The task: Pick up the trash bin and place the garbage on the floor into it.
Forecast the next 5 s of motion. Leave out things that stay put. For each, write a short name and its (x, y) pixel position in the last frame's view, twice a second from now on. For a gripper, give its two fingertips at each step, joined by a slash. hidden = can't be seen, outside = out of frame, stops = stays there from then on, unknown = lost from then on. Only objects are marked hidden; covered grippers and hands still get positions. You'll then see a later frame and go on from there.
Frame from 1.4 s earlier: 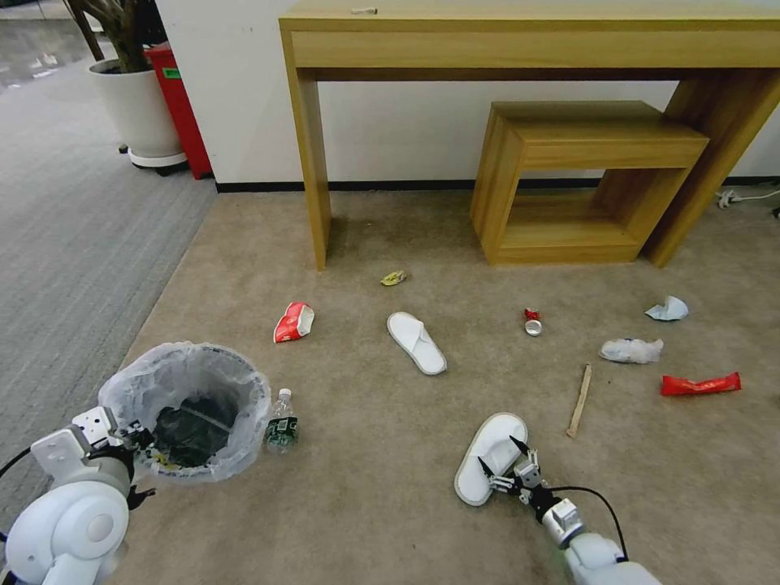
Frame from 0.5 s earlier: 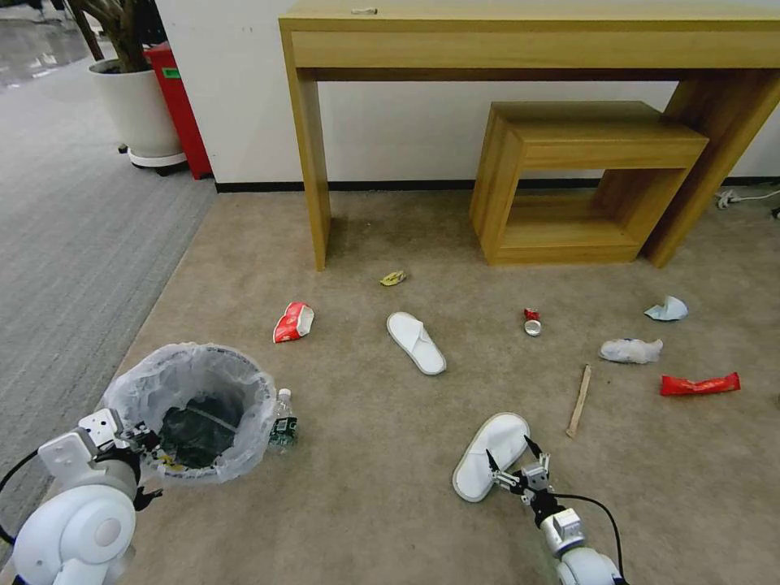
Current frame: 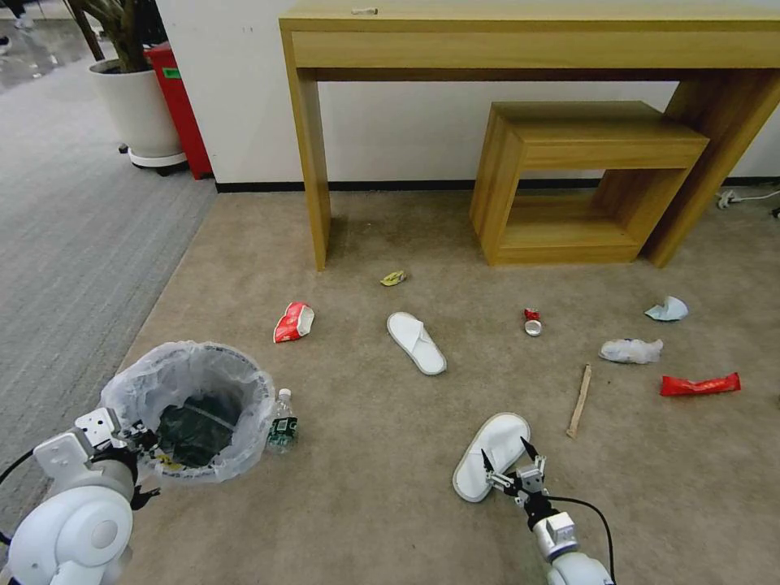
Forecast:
trash bin with plastic liner: (188, 412) (189, 411) (190, 410) (191, 409) (192, 409) (193, 409) (194, 408) (194, 408) (195, 408) (196, 408) (203, 412)
white slipper: (491, 456) (491, 456) (491, 456) (491, 456) (491, 456) (491, 456) (493, 455) (497, 455) (499, 455) (501, 455) (523, 440)
robot's right gripper: (522, 439)/(483, 451) (519, 451)/(479, 459) (516, 453)/(476, 458) (512, 449)/(473, 454) (519, 439)/(480, 441) (520, 443)/(481, 444) (509, 445)/(483, 446) (507, 444)/(489, 445) (502, 444)/(493, 445) (499, 444)/(499, 444) (510, 431)/(510, 431)

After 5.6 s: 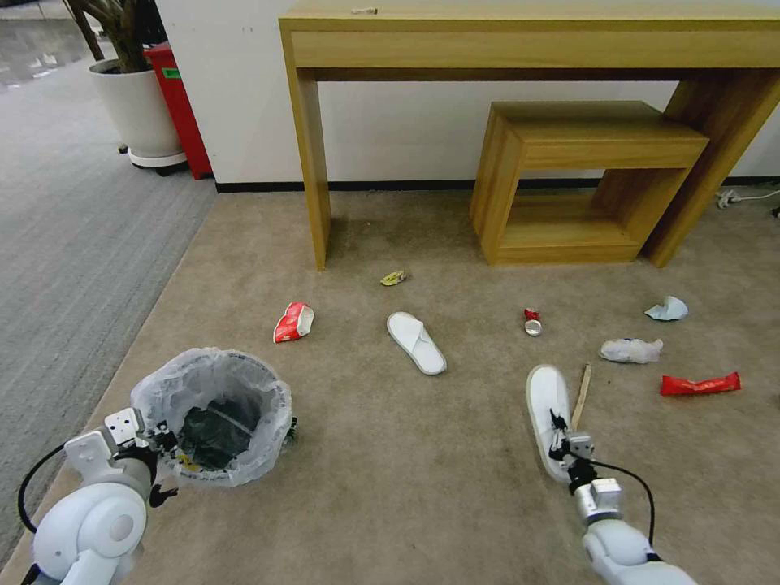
trash bin with plastic liner: (212, 417) (234, 421) (249, 423) (254, 419) (257, 424) (261, 440) (263, 459) (270, 462) (280, 456) (290, 450) (294, 444)
white slipper: (550, 423) (555, 377) (537, 346) (521, 336) (508, 331) (497, 321) (483, 308) (450, 301) (394, 305) (339, 308) (285, 320)
robot's left gripper: (165, 425)/(165, 425) (190, 427)/(190, 427) (202, 430)/(202, 430) (198, 415)/(198, 415) (205, 418)/(206, 418) (209, 442)/(209, 441) (215, 455)/(215, 455) (220, 463)/(220, 463) (243, 449)/(243, 449) (247, 440)/(248, 440) (247, 436)/(247, 436)
robot's right gripper: (553, 409)/(553, 409) (559, 365)/(558, 365) (541, 334)/(540, 334) (527, 330)/(527, 330) (515, 327)/(514, 327) (500, 316)/(500, 316) (489, 303)/(489, 303) (459, 290)/(459, 290) (399, 274)/(399, 274) (341, 295)/(340, 295) (286, 313)/(286, 314)

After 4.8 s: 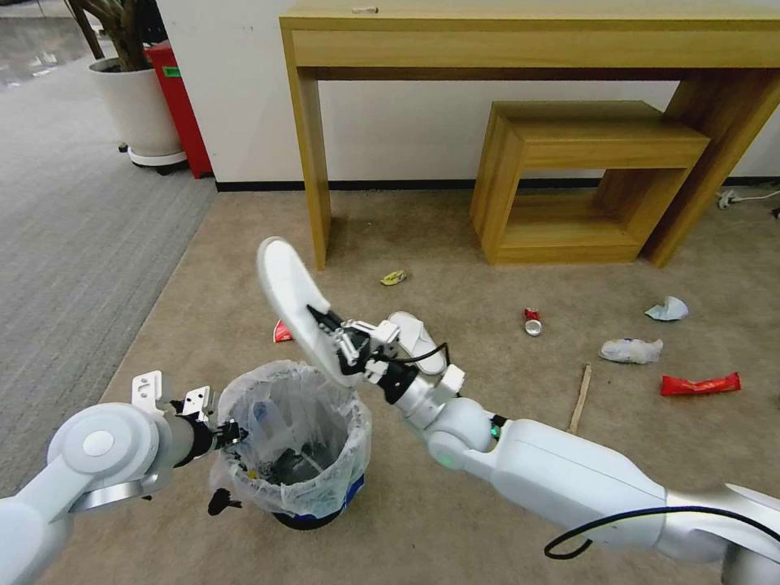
trash bin with plastic liner: (294, 444) (295, 445) (295, 448) (290, 452) (287, 444) (285, 437) (280, 436) (278, 434) (276, 429) (269, 411) (262, 394)
white slipper: (303, 312) (257, 332) (222, 352) (229, 366) (238, 368) (234, 364) (229, 366) (256, 407) (295, 455) (288, 439) (282, 423)
robot's left gripper: (246, 437)/(246, 437) (250, 436)/(250, 436) (253, 434)/(253, 433) (254, 431)/(254, 431) (247, 428)/(247, 428) (243, 429)/(243, 429) (235, 426)/(235, 426) (235, 424)/(235, 424) (234, 424)/(234, 424) (228, 410)/(228, 410) (218, 393)/(219, 392)
robot's right gripper: (308, 309)/(308, 309) (247, 327)/(247, 327) (227, 348)/(227, 348) (235, 365)/(234, 365) (243, 364)/(243, 364) (240, 359)/(240, 359) (233, 363)/(233, 363) (246, 355)/(227, 378) (261, 342)/(222, 390) (336, 252)/(292, 281) (447, 239)/(402, 253)

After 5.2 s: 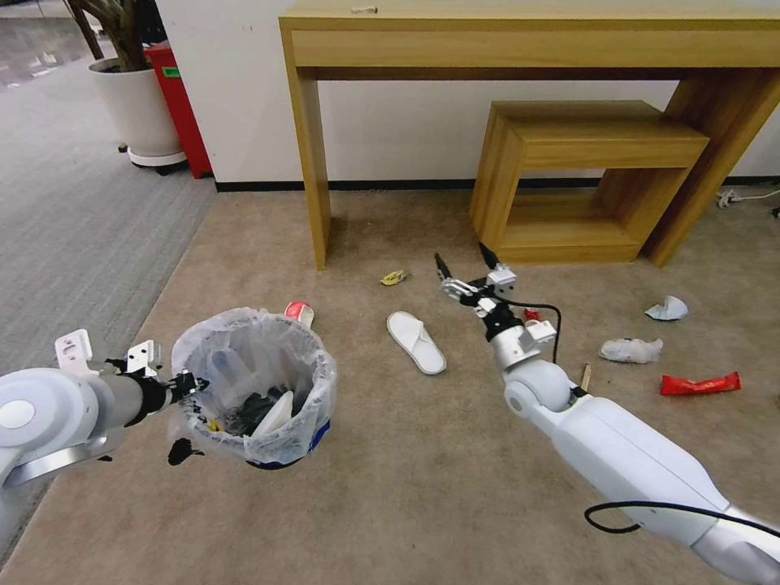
trash bin with plastic liner: (253, 388) (244, 386) (244, 390) (245, 390) (229, 390) (202, 390) (185, 396) (171, 396) stops
white slipper: (273, 418) (262, 417) (264, 419) (264, 420) (251, 420) (228, 418) (218, 423) (205, 424) stops
clear plastic bottle with green label: hidden hidden (314, 418) (331, 417) (338, 417) (338, 417) (338, 417) (338, 417) (338, 430) (334, 457) (333, 476)
robot's left gripper: (209, 386)/(209, 386) (196, 385)/(196, 385) (197, 390)/(197, 390) (198, 391)/(198, 391) (184, 387)/(184, 387) (156, 396)/(156, 395) (141, 409)/(141, 409) (124, 412)/(124, 412) stops
robot's right gripper: (476, 244)/(432, 255) (519, 270)/(480, 276) (531, 289)/(493, 296) (526, 290)/(488, 298) (525, 290)/(488, 299) (523, 296)/(486, 305) (521, 303)/(484, 311) stops

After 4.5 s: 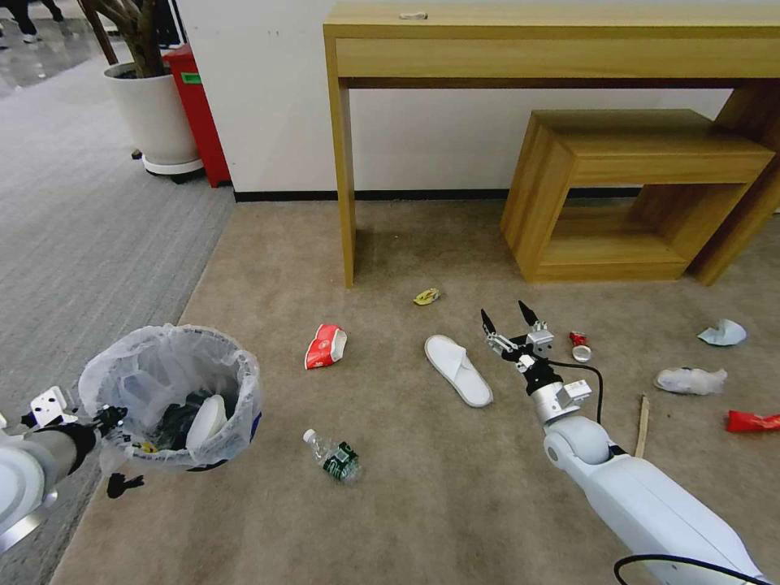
trash bin with plastic liner: (171, 397) (172, 397) (172, 396) (174, 397) (182, 403) (189, 410) (193, 414) (193, 417) (195, 414) (198, 414) (204, 413)
white slipper: (206, 425) (206, 425) (207, 424) (208, 425) (213, 431) (219, 438) (221, 442) (222, 446) (224, 444) (226, 444) (232, 442)
clear plastic bottle with green label: (334, 457) (333, 476) (332, 494) (331, 509) stops
robot's left gripper: (125, 412)/(126, 412) (126, 412)/(126, 412) (127, 412)/(127, 412) (127, 411)/(127, 411) (138, 417)/(138, 417) (143, 422)/(143, 422) (144, 426)/(145, 426) (145, 428)/(145, 428) (148, 427)/(148, 427) stops
robot's right gripper: (519, 304)/(482, 313) (519, 303)/(482, 312) (518, 304)/(481, 314) (501, 318)/(463, 335) (455, 373)/(426, 408) (432, 419)/(419, 472) (417, 443)/(412, 503) (402, 448)/(396, 504) (395, 459)/(390, 514) (393, 471)/(389, 525) (392, 470)/(389, 523)

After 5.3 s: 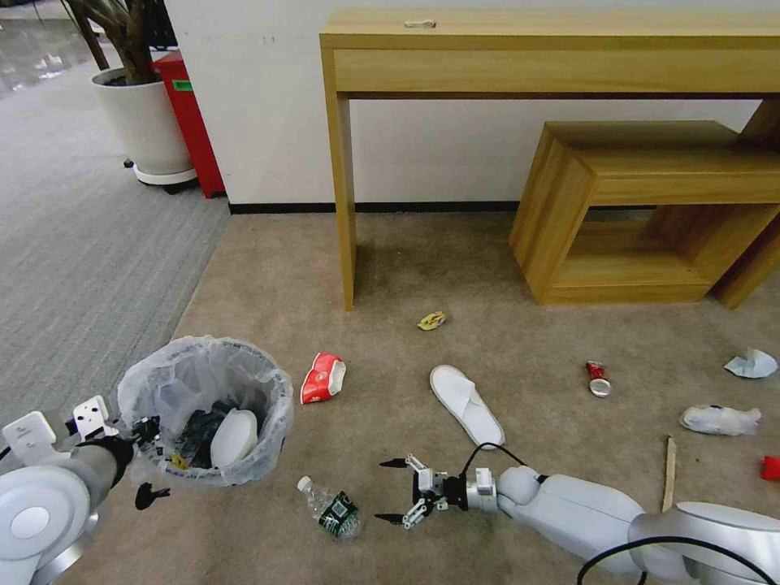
robot's left gripper: (156, 424)/(156, 424) (159, 418)/(159, 418) (160, 417)/(160, 417) (160, 415)/(161, 415) (161, 414)/(161, 414) (161, 414)/(161, 414) (165, 413)/(165, 413) stops
robot's right gripper: (387, 468)/(384, 520) (374, 467)/(370, 518) (360, 478)/(355, 529) (357, 490)/(351, 541) (357, 496)/(351, 547) (355, 502)/(349, 544) (353, 509)/(350, 530) (357, 506)/(353, 532) (362, 493)/(356, 542) (357, 489)/(350, 538) (357, 482)/(350, 530)

